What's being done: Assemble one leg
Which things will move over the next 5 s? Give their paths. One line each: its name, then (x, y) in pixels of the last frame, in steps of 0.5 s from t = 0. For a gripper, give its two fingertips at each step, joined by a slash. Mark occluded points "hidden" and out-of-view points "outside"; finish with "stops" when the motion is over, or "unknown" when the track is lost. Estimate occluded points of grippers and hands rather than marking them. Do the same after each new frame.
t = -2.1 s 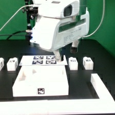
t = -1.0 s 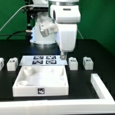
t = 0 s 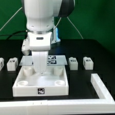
white square tabletop: (42, 80) (43, 80) (43, 80) (48, 83) (65, 88) (72, 89) stops
robot gripper: (42, 76)/(43, 65) (42, 72)/(43, 68) (42, 71)/(42, 69) (46, 73)/(46, 71) (61, 78)/(61, 75) (67, 79)/(67, 76) (68, 80)/(67, 75) (67, 83)/(66, 73) (69, 80)/(67, 68) (77, 69)/(83, 59) (86, 63)/(105, 57)

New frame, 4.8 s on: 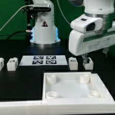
white table leg with markers: (88, 63) (88, 63) (88, 63) (88, 63) (88, 63) (88, 63) (89, 63) (87, 59) (80, 41) (77, 33) (89, 40)
robot gripper: (87, 63)/(105, 56) (86, 62)/(106, 58) (83, 61)/(102, 59) (83, 60)/(101, 59) (81, 64)/(99, 63) (82, 65)/(96, 65) (85, 65)/(94, 65) (83, 60)/(93, 59) (76, 37)/(87, 36) (71, 26)/(83, 25) (82, 32)/(95, 30)

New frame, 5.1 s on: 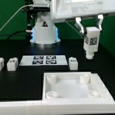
white table leg with markers: (92, 42) (92, 50) (93, 58) (94, 66) (95, 75) (96, 78) (95, 77) (95, 80) (92, 80) stops
robot gripper: (85, 34)/(98, 32) (85, 43)/(99, 40) (86, 51)/(100, 48) (86, 59)/(101, 55) (87, 67)/(102, 64) (88, 70)/(102, 66) (87, 69)/(101, 65) (87, 72)/(101, 69) (83, 74)/(102, 71) (80, 75)/(104, 71) (80, 74)/(104, 70)

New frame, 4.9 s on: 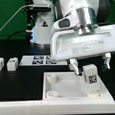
white table leg with markers: (91, 80) (91, 80) (91, 80) (92, 80) (93, 80) (94, 80) (95, 81) stops
robot gripper: (80, 75)/(105, 71) (78, 69)/(103, 65) (80, 68)/(106, 60) (82, 72)/(105, 66) (85, 75)/(103, 71) (87, 77)/(102, 77) (90, 75)/(101, 81) (90, 73)/(104, 84) (86, 75)/(110, 80) (84, 78)/(111, 76) (87, 78)/(103, 77)

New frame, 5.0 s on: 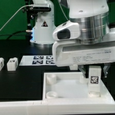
robot gripper: (87, 78)/(103, 77) (89, 76)/(103, 81) (93, 76)/(100, 85) (90, 75)/(109, 83) (88, 76)/(113, 81) (86, 77)/(108, 81) (85, 79)/(102, 81) (90, 78)/(101, 85) (91, 76)/(102, 87) (85, 76)/(109, 83) (83, 80)/(108, 81)

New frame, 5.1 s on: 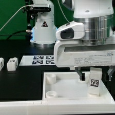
white table leg with markers: (95, 83) (95, 83) (95, 83) (94, 83) (94, 83) (94, 83) (92, 83) (93, 84) (93, 84) (93, 84) (94, 84)
robot gripper: (83, 81)/(107, 80) (87, 79)/(103, 84) (93, 78)/(98, 86) (92, 76)/(100, 88) (85, 75)/(106, 85) (86, 78)/(102, 83) (90, 78)/(97, 86) (89, 78)/(101, 87) (82, 79)/(107, 85) (80, 81)/(107, 83) (85, 81)/(102, 85)

